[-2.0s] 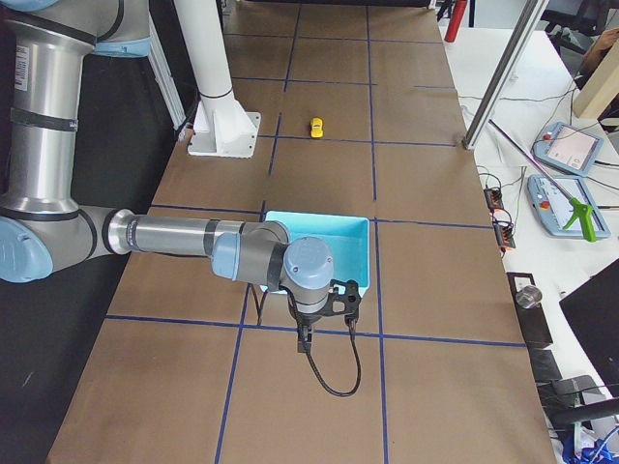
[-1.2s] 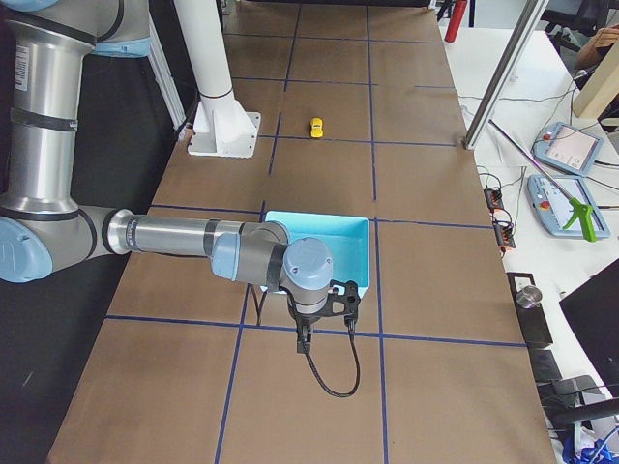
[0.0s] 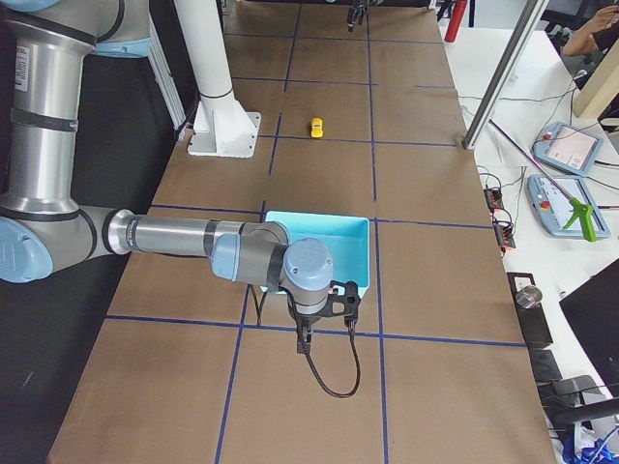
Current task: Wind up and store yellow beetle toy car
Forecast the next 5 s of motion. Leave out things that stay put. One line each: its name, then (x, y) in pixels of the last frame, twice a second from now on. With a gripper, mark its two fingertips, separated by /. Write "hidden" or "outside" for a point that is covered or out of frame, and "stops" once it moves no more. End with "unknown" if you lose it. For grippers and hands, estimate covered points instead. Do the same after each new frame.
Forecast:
yellow beetle toy car: (316, 128) (316, 128) (316, 128) (316, 128) (316, 128) (316, 128) (316, 128) (318, 127) (323, 127) (327, 126) (332, 128)
robot's left gripper: (362, 25)/(353, 31) (363, 56)/(348, 60) (347, 91)/(328, 93) (337, 113)/(316, 113) (329, 118)/(307, 117) (330, 121)/(309, 120) (330, 124)/(310, 122) (330, 127)/(311, 126) (324, 129)/(312, 129) (330, 128)/(319, 127) (345, 133)/(334, 132)

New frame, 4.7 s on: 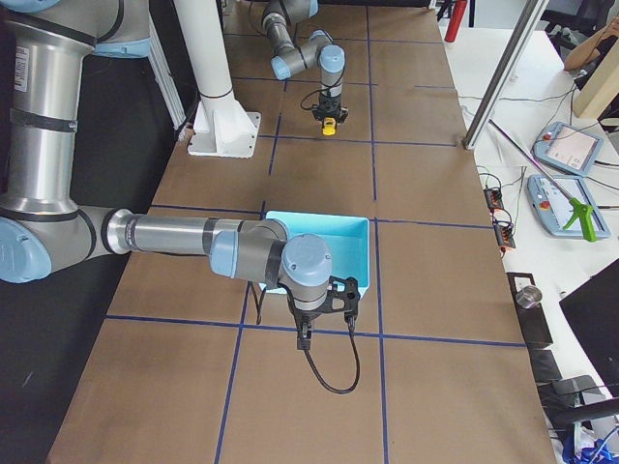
yellow beetle toy car: (329, 126) (333, 129) (338, 132) stops
robot's left gripper: (336, 128)/(325, 127) (347, 135)/(336, 134) (345, 137)/(334, 135) (344, 140)/(333, 138) (344, 142)/(333, 139) (344, 141)/(333, 139) (343, 139)/(333, 136) stops

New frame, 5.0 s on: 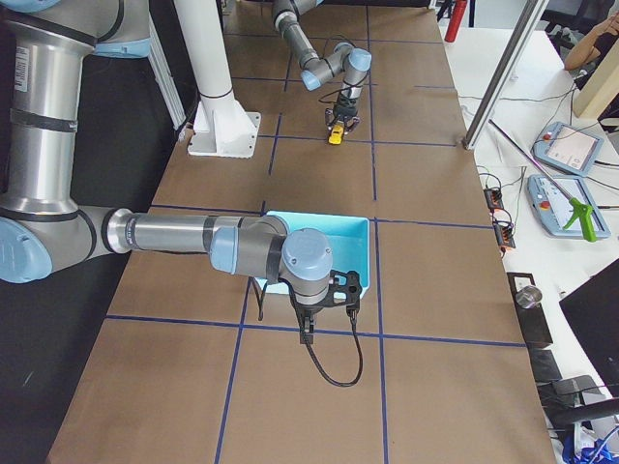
yellow beetle toy car: (337, 134) (337, 130) (338, 127) (338, 125) (335, 133) (326, 162) (321, 180) (316, 197) (311, 215) stops
robot's left gripper: (340, 138)/(330, 134) (341, 134)/(331, 131) (341, 130)/(332, 127) (342, 127)/(332, 123) (345, 127)/(327, 120) (347, 126)/(328, 119) (357, 117)/(338, 112) (369, 98)/(350, 95) (377, 83)/(360, 83) (385, 57)/(369, 60) (384, 18)/(374, 25)
robot's right gripper: (310, 298)/(308, 334) (310, 298)/(308, 334) (310, 298)/(308, 334) (310, 297)/(308, 334) (310, 297)/(308, 334) (310, 297)/(308, 334) (310, 297)/(308, 333) (310, 296)/(309, 332) (313, 289)/(313, 326) (322, 276)/(328, 310) (330, 243)/(344, 272)

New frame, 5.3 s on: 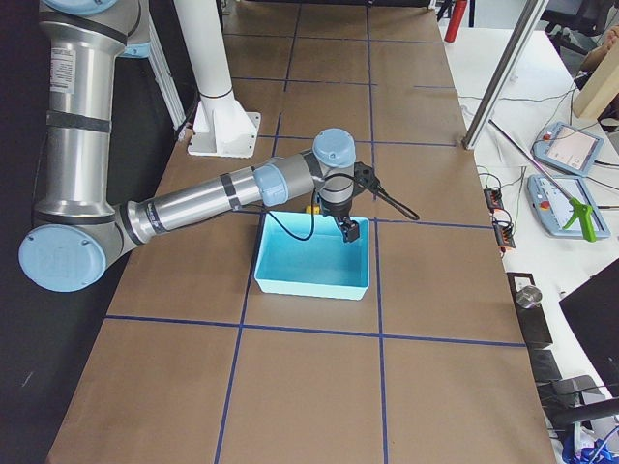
yellow beetle toy car: (311, 215) (311, 215) (311, 215) (311, 215) (311, 215) (311, 215) (311, 214) (315, 203) (318, 192) (318, 219) (317, 240)
robot's left gripper: outside/(372, 7) outside outside outside outside stops
robot's right gripper: (327, 218)/(346, 241) (314, 197)/(336, 213) (307, 193)/(330, 204) (307, 194)/(331, 201) (302, 203)/(326, 208) (299, 210)/(323, 215) (304, 214)/(319, 218) (306, 203)/(318, 206) (312, 192)/(325, 194) (307, 224)/(321, 226) (309, 248)/(323, 250)

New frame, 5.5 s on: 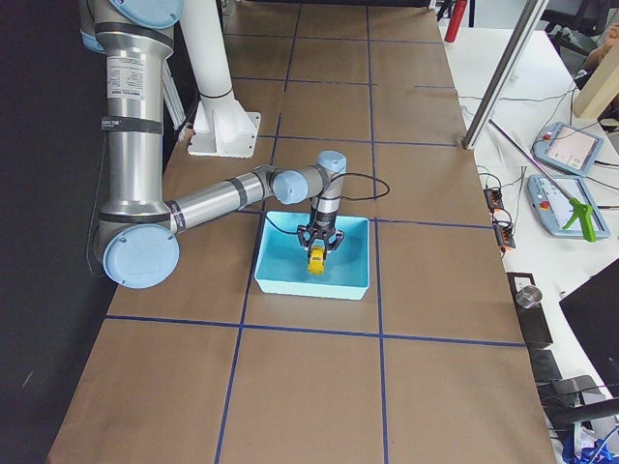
robot's right gripper: (309, 257)/(323, 258) (310, 258)/(323, 261) (310, 256)/(323, 259) (309, 253)/(328, 256) (304, 239)/(332, 242) (305, 244)/(334, 252) (309, 279)/(335, 303) (312, 315)/(316, 352) (327, 311)/(318, 348) (327, 304)/(315, 340) (306, 308)/(296, 344)

